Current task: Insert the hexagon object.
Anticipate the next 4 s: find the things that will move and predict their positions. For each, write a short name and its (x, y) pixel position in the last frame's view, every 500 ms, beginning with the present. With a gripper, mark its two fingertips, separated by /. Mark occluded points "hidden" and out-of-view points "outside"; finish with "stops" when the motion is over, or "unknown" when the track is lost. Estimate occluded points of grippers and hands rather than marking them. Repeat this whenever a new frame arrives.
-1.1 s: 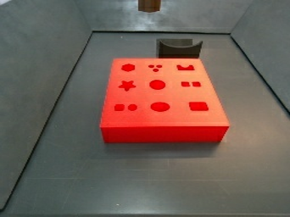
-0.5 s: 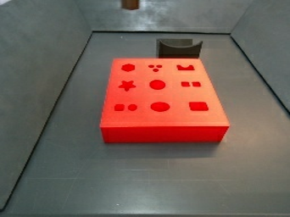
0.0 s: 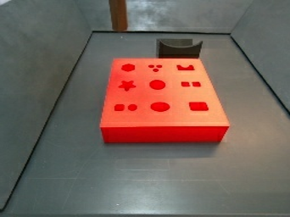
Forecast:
brown hexagonal peg: (118, 8) (120, 22) (122, 35) (125, 45) (127, 47) (127, 49) (126, 52) (125, 58) (124, 62)
robot gripper: outside outside (114, 38)/(132, 38) (116, 42)/(133, 43) (118, 43)/(135, 44) (118, 45)/(135, 46) (117, 49)/(134, 49) (116, 55)/(134, 54) (115, 59)/(132, 58)

